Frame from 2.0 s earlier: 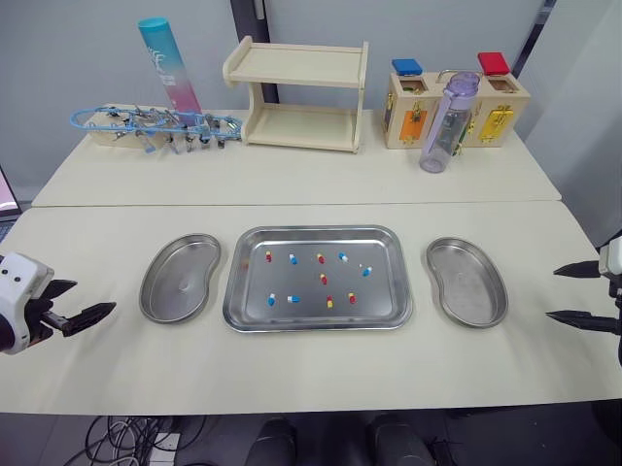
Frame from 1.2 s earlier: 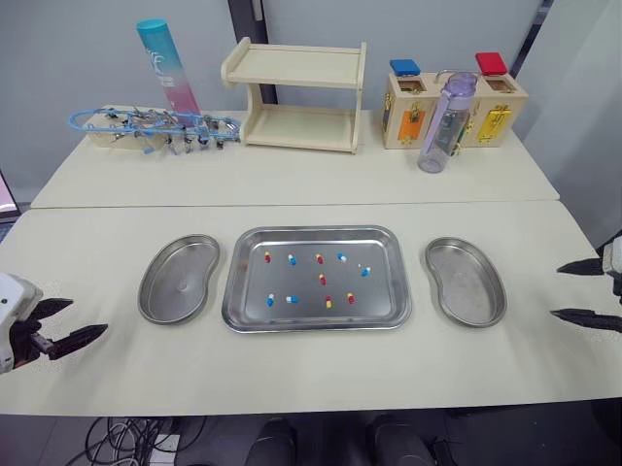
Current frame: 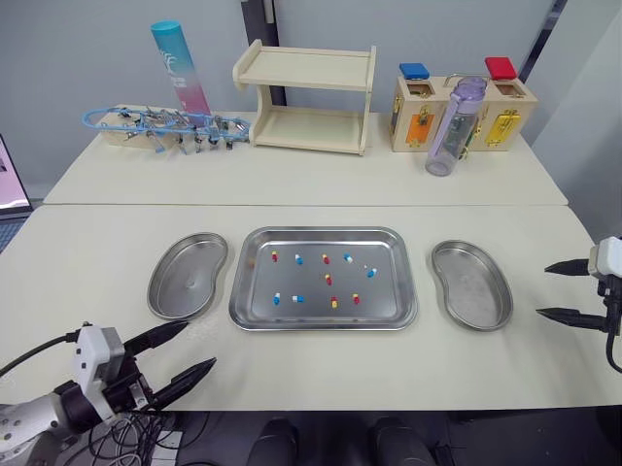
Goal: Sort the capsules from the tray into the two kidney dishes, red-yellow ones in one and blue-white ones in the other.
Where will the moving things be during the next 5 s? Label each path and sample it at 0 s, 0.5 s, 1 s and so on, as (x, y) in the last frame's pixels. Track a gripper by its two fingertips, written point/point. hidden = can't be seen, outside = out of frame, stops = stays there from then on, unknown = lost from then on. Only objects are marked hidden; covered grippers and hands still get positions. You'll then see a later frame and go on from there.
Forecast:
blue-white capsule: (277, 298) (277, 298) (277, 298) (276, 299) (272, 300) (265, 300) (275, 284) (407, 273) (473, 288) (463, 298) (453, 300)
left gripper: (189, 322)/(217, 358) (200, 318)/(226, 355) (211, 314)/(236, 352) (209, 315)/(234, 353) (213, 313)/(237, 352) (216, 314)/(241, 353) (221, 304)/(243, 346) (279, 299)/(291, 355) (307, 303)/(314, 367) (279, 296)/(292, 351) (196, 294)/(222, 328)
right gripper: (543, 270)/(535, 311) (420, 271)/(416, 305) (296, 272)/(296, 299) (281, 284)/(281, 305) (272, 288)/(272, 306) (265, 294)/(264, 304) (276, 281)/(275, 287) (406, 270)/(406, 276) (484, 280)/(476, 287) (502, 276)/(484, 299) (521, 283)/(501, 324)

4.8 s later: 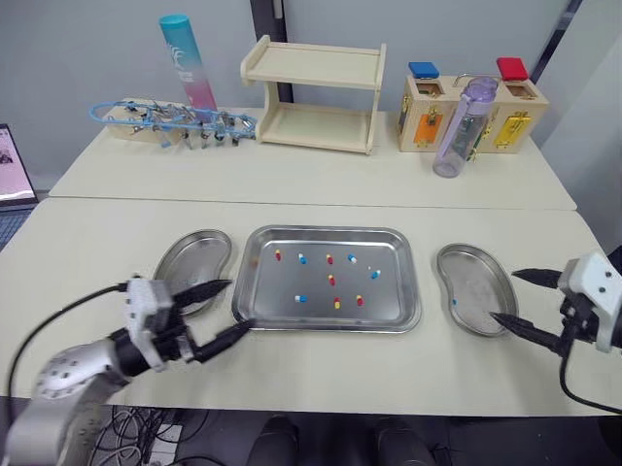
red-yellow capsule: (278, 254) (276, 255) (275, 255) (275, 255) (274, 255) (273, 256) (271, 256) (270, 256) (271, 256) (249, 247) (180, 247)
left gripper: (233, 282)/(255, 321) (141, 313)/(173, 339) (79, 331)/(118, 346) (141, 299)/(169, 316) (202, 266)/(220, 286) (257, 241)/(266, 264) (278, 247)/(283, 269) (275, 246)/(281, 267) (275, 254)/(278, 265) (253, 244)/(255, 252) (180, 243)/(187, 251)
right gripper: (511, 273)/(489, 313) (536, 298)/(520, 342) (545, 318)/(533, 364) (488, 313)/(473, 359) (431, 309)/(413, 354) (385, 307)/(363, 350) (380, 310)/(356, 352) (381, 309)/(357, 352) (381, 307)/(358, 349) (379, 301)/(356, 344) (362, 274)/(341, 322)

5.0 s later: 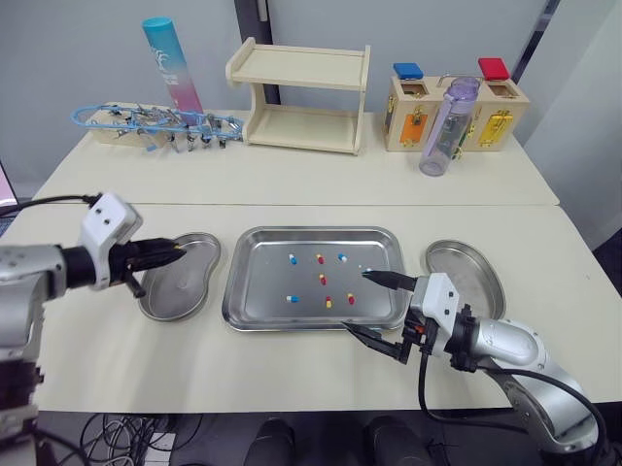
red-yellow capsule: (180, 247) (174, 274) (174, 274) (175, 274) (175, 274) (174, 276) (175, 276) (177, 274) (177, 273) (175, 274) (181, 271)
blue-white capsule: (293, 299) (295, 297) (295, 297) (295, 298) (295, 298) (295, 299) (295, 299) (297, 299) (298, 299) (298, 297) (328, 265)
left gripper: (180, 243)/(187, 251) (160, 249)/(185, 265) (118, 280)/(151, 296) (76, 312)/(117, 327) (64, 335)/(108, 353) (169, 324)/(200, 358) (214, 320)/(239, 361) (218, 320)/(243, 361) (222, 318)/(246, 361) (224, 313)/(249, 355) (254, 301)/(271, 349)
right gripper: (362, 274)/(341, 322) (351, 279)/(338, 332) (428, 280)/(412, 328) (505, 282)/(487, 324) (565, 283)/(545, 320) (555, 280)/(541, 320) (489, 279)/(478, 317) (385, 280)/(377, 311) (301, 282)/(295, 306) (296, 290)/(295, 299) (327, 263)/(327, 268)

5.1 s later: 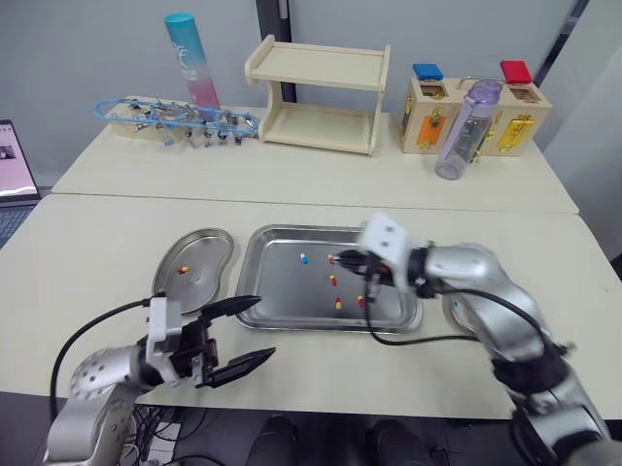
blue-white capsule: (336, 257) (469, 282) (470, 301) stops
left gripper: (261, 298)/(276, 349) (309, 302)/(318, 361) (306, 303)/(319, 359) (299, 301)/(317, 352) (257, 303)/(276, 343) (114, 316)/(151, 334) (157, 311)/(192, 335) (200, 307)/(232, 336) (222, 305)/(255, 335) (231, 305)/(266, 332) (240, 305)/(276, 330)
right gripper: (335, 255)/(335, 260) (467, 281)/(466, 284) (495, 273)/(470, 287) (506, 255)/(477, 281) (515, 270)/(490, 303) (549, 307)/(526, 345) (553, 310)/(531, 349) (557, 313)/(537, 354) (503, 300)/(484, 335) (409, 275)/(393, 300) (315, 249)/(301, 266)

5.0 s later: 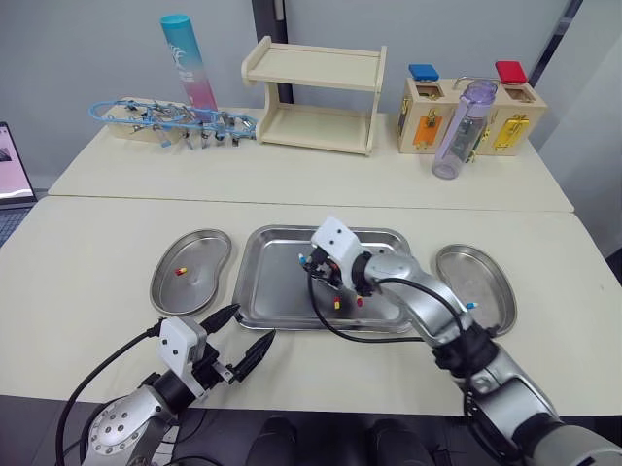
blue-white capsule: (302, 259) hidden hidden hidden (464, 287) (495, 307) (483, 321) stops
left gripper: (240, 305)/(276, 330) (241, 300)/(277, 327) (243, 296)/(279, 323) (276, 294)/(299, 337) (298, 292)/(311, 345) (296, 288)/(309, 342) (287, 281)/(302, 332) (187, 304)/(213, 340) (64, 335)/(104, 351) (96, 325)/(129, 350) (214, 279)/(233, 317)
right gripper: (315, 249)/(301, 266) (305, 252)/(296, 263) (294, 254)/(291, 260) (385, 267)/(382, 272) (463, 285)/(460, 289) (504, 295)/(493, 304) (519, 281)/(487, 305) (546, 293)/(517, 327) (575, 311)/(557, 354) (535, 309)/(518, 355) (460, 309)/(438, 353)

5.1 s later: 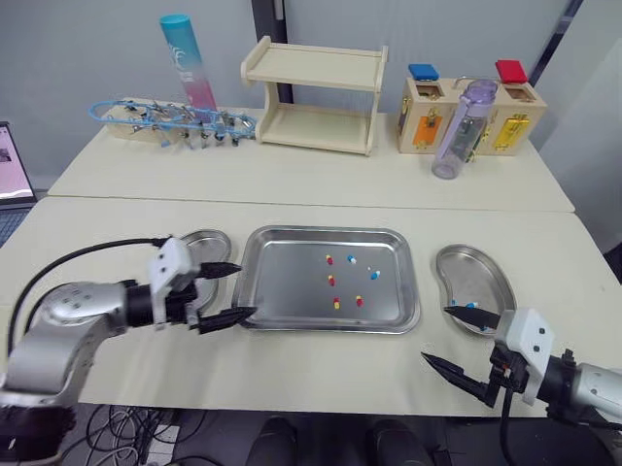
left gripper: (242, 268)/(258, 309) (323, 284)/(327, 315) (334, 282)/(339, 307) (336, 290)/(340, 314) (342, 294)/(345, 313) (345, 299)/(347, 308) (339, 284)/(339, 289) (280, 269)/(280, 273) (209, 254)/(210, 257) (138, 278)/(156, 283) (68, 312)/(108, 319)
right gripper: (443, 309)/(421, 352) (417, 323)/(398, 372) (416, 322)/(394, 370) (414, 318)/(390, 364) (412, 316)/(388, 362) (409, 318)/(386, 365) (409, 315)/(385, 362) (392, 304)/(372, 352) (372, 291)/(356, 340) (422, 290)/(406, 337) (491, 292)/(472, 335)

